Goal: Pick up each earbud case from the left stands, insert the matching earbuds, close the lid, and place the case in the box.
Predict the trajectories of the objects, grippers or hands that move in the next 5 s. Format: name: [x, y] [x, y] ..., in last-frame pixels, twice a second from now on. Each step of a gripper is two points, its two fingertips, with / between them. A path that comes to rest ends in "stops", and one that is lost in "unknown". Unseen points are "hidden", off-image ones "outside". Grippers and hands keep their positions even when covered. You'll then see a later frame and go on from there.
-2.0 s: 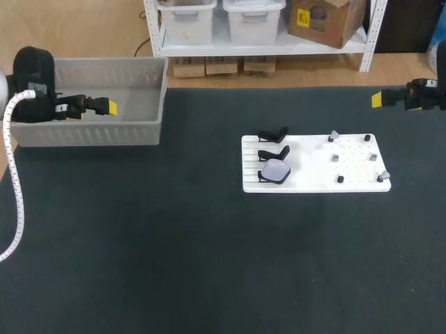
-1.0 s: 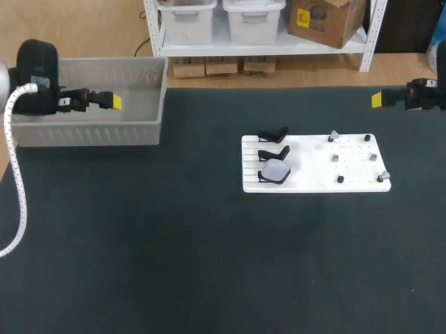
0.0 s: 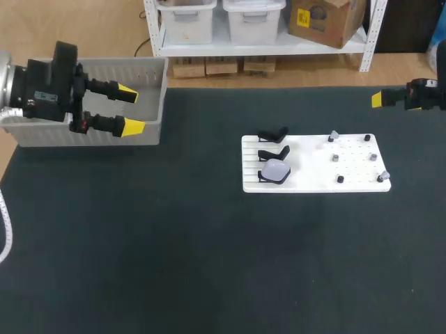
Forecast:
robot's left gripper: [136, 106]/[142, 133] [143, 120]/[143, 149] [186, 139]/[187, 170] [219, 148]/[218, 177] [238, 155]/[235, 183] [249, 168]/[247, 188] [258, 172]/[255, 191] [262, 173]/[261, 188] [266, 173]/[264, 188] [268, 174]/[267, 187] [271, 175]/[270, 187]

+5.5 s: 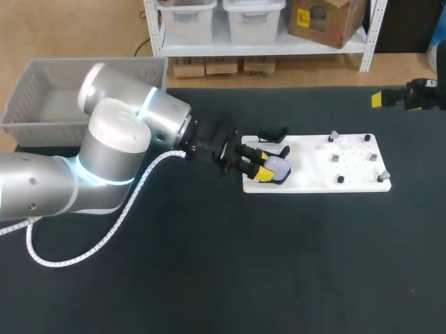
lavender earbud case: [276, 168] [265, 143] [263, 129] [264, 126] [263, 126] [267, 128] [279, 133] [282, 134] stops
robot's left gripper: [272, 175]/[271, 182] [261, 142]/[259, 150] [262, 137]/[261, 146] [262, 133]/[260, 141] [262, 133]/[261, 141] [265, 133]/[264, 142] [278, 139]/[276, 148] [281, 139]/[280, 148] stops
robot's right gripper: [373, 110]/[403, 113] [373, 110]/[403, 113] [373, 110]/[403, 113] [373, 110]/[403, 113] [371, 108]/[402, 110] [355, 134]/[384, 127] [333, 159]/[362, 148] [306, 163]/[337, 154] [287, 156]/[320, 150] [279, 148]/[313, 145] [284, 145]/[318, 143]

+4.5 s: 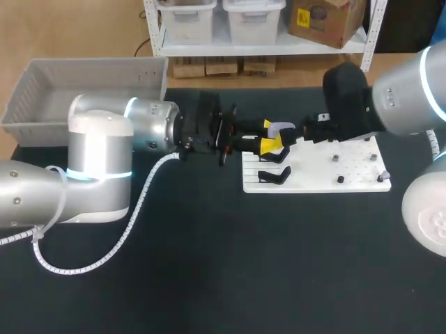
robot's right gripper: [279, 148]/[313, 145] [284, 145]/[318, 143] [287, 141]/[320, 139] [298, 134]/[331, 125] [343, 170]/[381, 157] [359, 183]/[400, 168] [361, 188]/[402, 175] [361, 187]/[401, 174] [361, 191]/[399, 176] [373, 188]/[394, 180] [375, 187]/[393, 180]

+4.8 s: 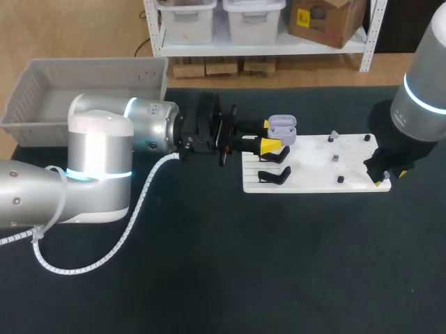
lavender earbud case: [282, 130] [282, 130] [282, 130] [282, 130] [282, 130] [282, 130] [282, 130] [282, 130] [288, 137] [288, 141] [287, 144]
lavender earbud: [385, 176] [385, 176] [385, 176] [387, 174] [388, 172] [380, 166] [375, 163] [364, 148] [349, 138] [345, 137] [341, 137]
robot's left gripper: [281, 140]/[280, 149] [281, 140]/[280, 149] [281, 140]/[280, 149] [281, 140]/[280, 149] [281, 140]/[280, 149] [281, 140]/[280, 149] [281, 140]/[280, 149] [281, 140]/[280, 149] [286, 146]/[285, 155] [287, 151]/[286, 161] [286, 154]/[284, 164]
robot's right gripper: [375, 188]/[393, 181] [375, 187]/[392, 181] [377, 186]/[391, 181] [381, 186]/[388, 183] [380, 181]/[387, 178] [376, 173]/[385, 170] [369, 172]/[377, 169] [360, 158]/[370, 156] [344, 146]/[354, 147] [337, 148]/[348, 149] [337, 147]/[347, 149]

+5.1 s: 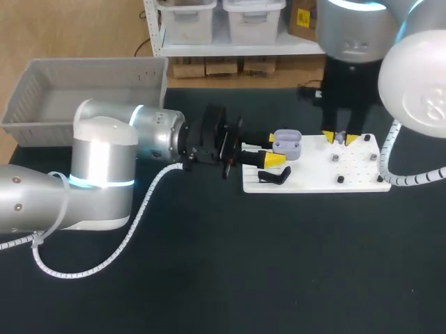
lavender earbud: [340, 137] [310, 138] [298, 136] [292, 136] [288, 136] [289, 138] [290, 138] [290, 140] [290, 142] [291, 144] [293, 145]
robot's right gripper: [335, 146]/[345, 148] [308, 146]/[317, 150] [297, 143]/[305, 147] [289, 143]/[297, 146] [287, 145]/[295, 149] [287, 146]/[295, 149] [289, 145]/[297, 149] [289, 147]/[297, 150] [283, 144]/[297, 151] [287, 120]/[305, 128] [339, 92]/[362, 100]

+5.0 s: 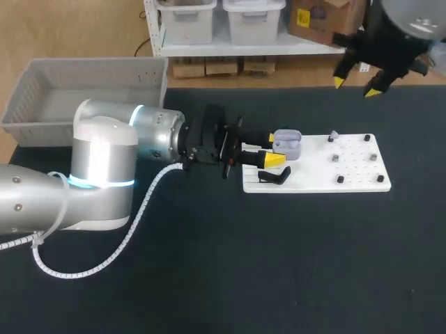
lavender earbud: [334, 135] [334, 135] [334, 135] [334, 135] [334, 135] [334, 135] [334, 135] [334, 135] [334, 135] [337, 128] [340, 106]
robot's right gripper: [339, 92]/[362, 100] [340, 111]/[364, 117] [328, 137]/[348, 141] [324, 142]/[343, 147] [325, 144]/[342, 149] [326, 142]/[342, 148] [327, 143]/[341, 147] [328, 143]/[340, 147] [331, 144]/[338, 146] [333, 136]/[339, 139] [335, 113]/[342, 116]

